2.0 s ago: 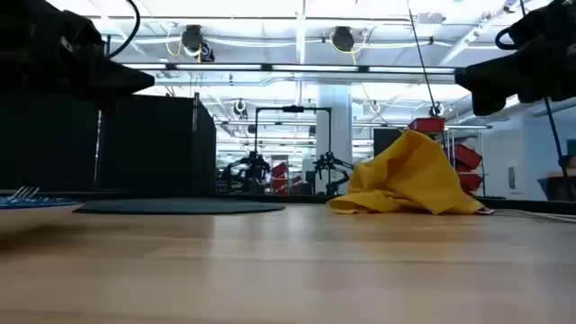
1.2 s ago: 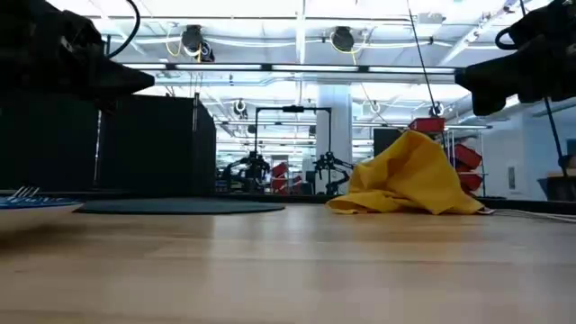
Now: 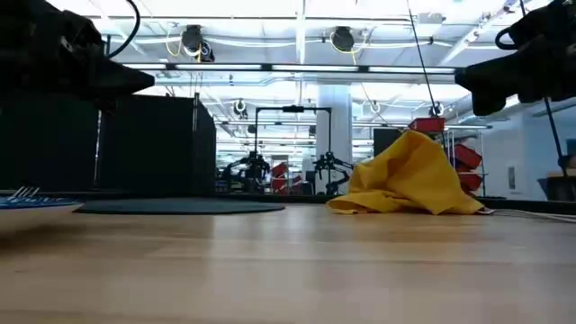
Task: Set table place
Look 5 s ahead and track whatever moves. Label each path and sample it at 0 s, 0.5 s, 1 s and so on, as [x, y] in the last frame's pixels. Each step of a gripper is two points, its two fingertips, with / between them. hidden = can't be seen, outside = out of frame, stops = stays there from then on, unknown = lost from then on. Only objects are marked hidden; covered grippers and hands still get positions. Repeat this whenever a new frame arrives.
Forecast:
round dark blue woven placemat: [179, 206] [179, 206] [179, 206] [179, 206] [179, 206] [179, 206] [179, 206] [179, 206] [179, 206] [179, 206] [203, 212]
left gripper: [154, 82]/[153, 77] [154, 82]/[153, 77] [154, 81]/[153, 77] [154, 77]/[153, 73] outside outside outside [189, 75]/[193, 73] [192, 121]/[197, 120] [198, 191]/[204, 191] [220, 210]/[226, 210]
right gripper: [455, 79]/[455, 74] [455, 79]/[455, 74] [455, 79]/[455, 74] [455, 78]/[455, 73] outside outside outside [335, 76]/[333, 72] [308, 99]/[306, 93] [275, 123]/[274, 118] [292, 112]/[291, 107]

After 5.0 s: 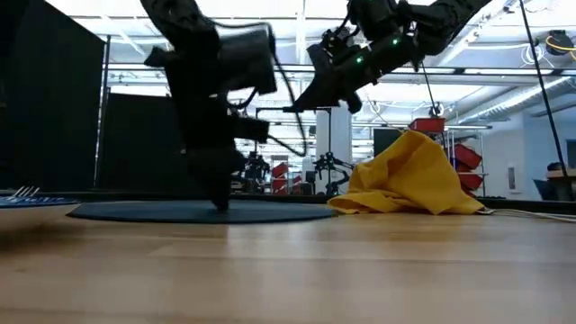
round dark blue woven placemat: [203, 212] [232, 225] [228, 222] [250, 225] [271, 236] [279, 248] [288, 260] [294, 260] [299, 257] [302, 254] [302, 254]
blue and white patterned plate: [29, 213] [29, 213] [29, 213] [29, 213] [26, 213] [22, 211] [17, 210] stops
left gripper: [220, 210]/[226, 210] [283, 217]/[291, 214] [256, 174]/[262, 171] [247, 191]/[253, 189] [255, 215]/[263, 214] [268, 218]/[278, 216] [281, 221]/[292, 218] [268, 198]/[277, 195] [249, 168]/[255, 166] [216, 139]/[220, 138] [131, 113]/[135, 110]
right gripper: [292, 112]/[291, 107] [315, 91]/[313, 87] [325, 91]/[323, 87] [330, 90]/[328, 85] [331, 90]/[329, 85] [331, 91]/[330, 86] [332, 92]/[330, 87] [336, 97]/[334, 93] [341, 103]/[339, 99] [351, 109]/[349, 105] [380, 113]/[377, 108]

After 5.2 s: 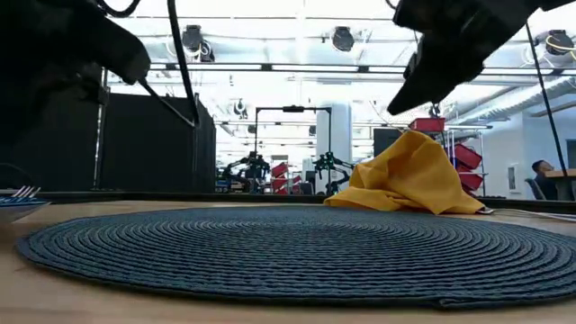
round dark blue woven placemat: [302, 254] [302, 254] [302, 254] [302, 254] [302, 254] [302, 254] [302, 254] [302, 254] [302, 254] [315, 252] [318, 252]
blue and white patterned plate: [16, 210] [16, 210] [16, 210] [16, 210] [16, 210] [16, 210] [16, 210] [14, 210] [18, 210] [41, 213] [43, 213]
left gripper: [97, 103]/[101, 99] [83, 74]/[88, 70] outside outside outside outside outside outside outside [9, 195]/[18, 194] [22, 193]/[33, 191]
right gripper: [392, 114]/[388, 110] [400, 87]/[395, 79] [372, 60]/[368, 48] [343, 75]/[338, 49] [321, 73]/[318, 13] [321, 76]/[317, 11] [322, 76]/[318, 11] [322, 76]/[319, 11] [322, 76]/[319, 12] [322, 77]/[318, 12] [330, 109]/[319, 51]

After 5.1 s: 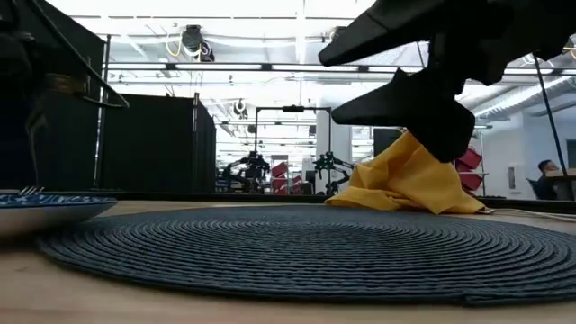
round dark blue woven placemat: [319, 252] [319, 252] [319, 252] [319, 252] [319, 252] [349, 248] [352, 235] [352, 231] stops
blue and white patterned plate: [43, 213] [43, 213] [43, 213] [43, 213] [43, 213] [59, 218] [67, 221] stops
right gripper: [332, 115]/[320, 59] [326, 118]/[310, 62] [327, 117]/[313, 62] [332, 125]/[319, 72] [341, 139]/[331, 101] [360, 167]/[354, 154] [357, 219]/[347, 212] [357, 231]/[346, 224] stops

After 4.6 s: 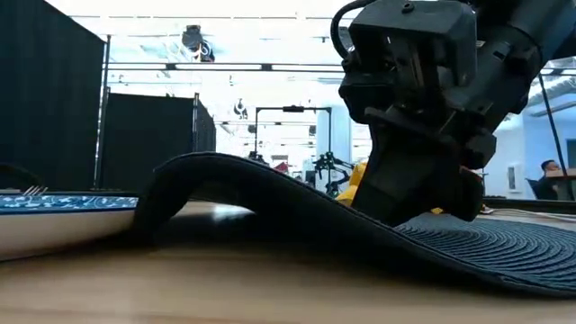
round dark blue woven placemat: [355, 227] [352, 228] [348, 228] [343, 230] [338, 232] [334, 234] [332, 236] [326, 242] [319, 249] [308, 255] [290, 257]
blue and white patterned plate: [68, 221] [68, 221] [67, 221] [65, 221] [62, 221] [60, 221] [58, 221] [67, 219] [79, 217] [86, 216] [77, 216]
right gripper: [362, 231]/[349, 223] [357, 232]/[344, 224] [350, 233]/[338, 225] [344, 235]/[332, 226] [338, 239]/[324, 230] [337, 240]/[322, 231] [337, 240]/[321, 231] [331, 240]/[317, 231] [325, 240]/[312, 230] [311, 231]/[301, 222] [271, 194]/[262, 182]

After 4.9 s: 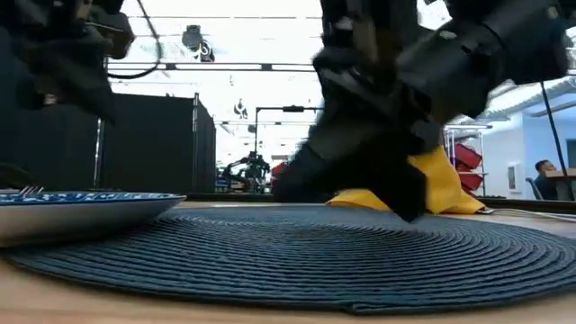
round dark blue woven placemat: [290, 257] [290, 257] [290, 257] [280, 260] [274, 262] stops
right gripper: [279, 200]/[272, 190] [240, 170]/[224, 149] [211, 191]/[188, 168] [190, 211]/[165, 190] [182, 211]/[156, 189] stops

